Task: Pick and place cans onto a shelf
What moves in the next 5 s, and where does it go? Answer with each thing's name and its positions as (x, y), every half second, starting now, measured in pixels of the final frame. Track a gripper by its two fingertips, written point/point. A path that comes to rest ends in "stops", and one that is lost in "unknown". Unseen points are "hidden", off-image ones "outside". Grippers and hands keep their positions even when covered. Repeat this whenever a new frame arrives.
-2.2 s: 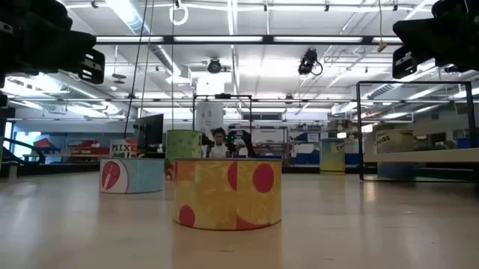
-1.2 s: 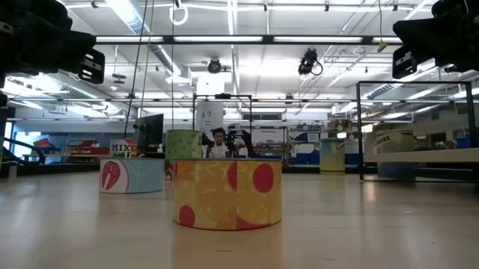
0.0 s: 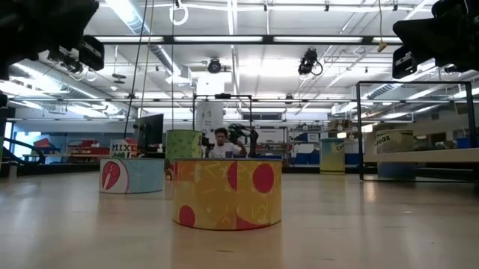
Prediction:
light blue salmon can: (132, 176) (132, 176) (132, 176) (132, 176) (132, 176) (132, 176) (138, 176) (147, 176) (221, 90) (245, 63) (258, 68)
robot's left gripper: (99, 4)/(96, 1) (120, 8)/(118, 5) (183, 23)/(183, 20) (161, 5)/outside (89, 74)/(114, 52) (95, 136)/(127, 122) (107, 174)/(131, 168) (133, 167)/(134, 166) (206, 91)/(206, 90) (230, 66)/(230, 66) (244, 69)/(244, 69)
robot's right gripper: (393, 29)/(392, 30) (393, 29)/(392, 30) (377, 42)/(376, 42) (380, 20)/(379, 22) outside outside outside outside outside/(290, 4) (284, 35)/(271, 52) (255, 64)/(251, 74)

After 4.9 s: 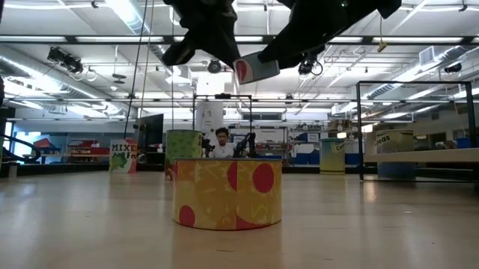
light blue salmon can: (257, 68) (264, 69) (265, 68) hidden hidden hidden hidden (430, 121) (435, 131) (439, 139) (439, 139)
robot's left gripper: (241, 70)/(241, 70) (248, 67)/(248, 67) (247, 67)/(253, 61) outside outside outside outside outside outside outside (237, 1)/outside
robot's right gripper: (259, 62)/(254, 73) (253, 64)/(252, 74) (253, 63)/(253, 75) outside outside outside (446, 47)/(421, 78) (416, 128)/(409, 135) (429, 140)/(415, 147) (451, 76)/(429, 102) (446, 114)/(449, 117)

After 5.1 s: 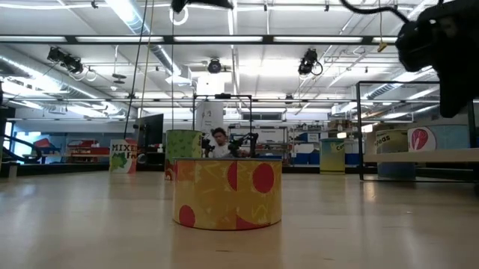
light blue salmon can: (439, 139) (437, 140) (410, 142) (406, 136) (408, 142) (418, 141) (418, 140) (412, 141) (407, 142) stops
robot's left gripper: (231, 10)/outside (221, 23)/(226, 18) (218, 25)/(223, 21) (218, 25)/(224, 21) (218, 25)/(224, 21) (217, 22)/(222, 17) (216, 19)/(221, 15) (217, 19)/(221, 15) (216, 19)/(221, 15) (213, 12)/(213, 1) (129, 19)/outside
robot's right gripper: (445, 117)/(446, 118) (444, 139)/(445, 139) (416, 139)/(416, 139) (397, 130)/(397, 130) (410, 132)/(410, 132) (413, 124)/(413, 124) (453, 101)/(453, 101) (439, 135)/(439, 135) (432, 133)/(432, 133) (412, 35)/(412, 35) (346, 1)/(338, 8)

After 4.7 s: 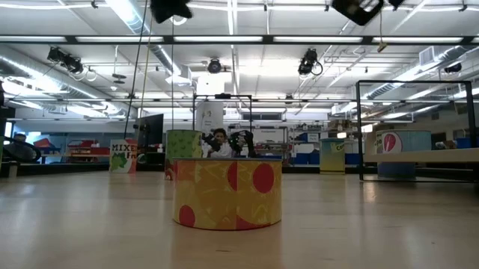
yellow can with red dots: (228, 194) (228, 194) (228, 194) (225, 193) (221, 193) (200, 104) (238, 11) (335, 24) (404, 77) (473, 130) (476, 135)
robot's left gripper: (186, 17)/(184, 2) outside outside outside outside outside outside outside outside outside outside
robot's right gripper: (395, 8)/(394, 8) outside/(270, 14) (223, 79)/(170, 109) (267, 146)/(185, 148) (265, 186)/(178, 170) (202, 131)/(166, 143) outside/(230, 2) (332, 6)/(368, 20) (426, 85)/(475, 80) (455, 132)/outside (445, 137)/outside

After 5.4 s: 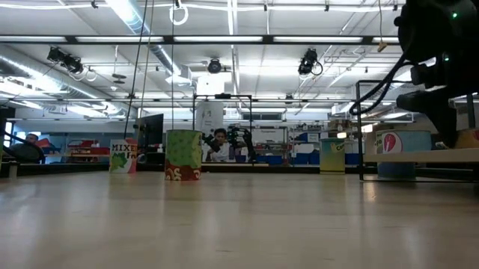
peas can: (395, 155) (395, 155) (395, 155) (395, 155) (395, 155) (388, 146) (375, 131) (359, 101) (382, 36) (439, 49) (459, 81)
robot's right gripper: (455, 147)/outside (457, 144)/outside (422, 82)/(472, 78) (360, 39)/(399, 46) (360, 101)/(398, 101) (370, 132)/(411, 131) (371, 144)/(408, 145) (346, 91)/(375, 95) (355, 9)/(392, 23) (423, 41)/outside (411, 81)/(464, 80)

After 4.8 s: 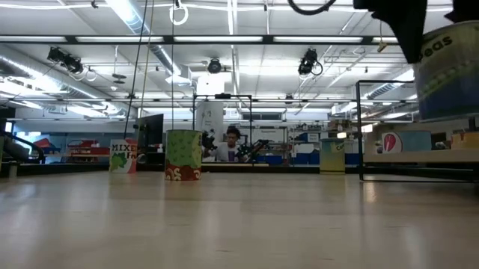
peas can: (457, 72) (462, 93) (463, 105) stops
robot's left gripper: outside outside outside outside outside outside outside outside (181, 1)/outside (171, 15)/(177, 10) (169, 17)/(174, 13)
robot's right gripper: (415, 65)/(468, 62) (420, 84)/(477, 85) (420, 97)/outside (417, 92)/outside (423, 61)/outside (345, 26)/(391, 40) (304, 56)/(330, 63) (302, 101)/(332, 98) (314, 120)/(346, 122) (317, 134)/(345, 137) (320, 140)/(347, 143)

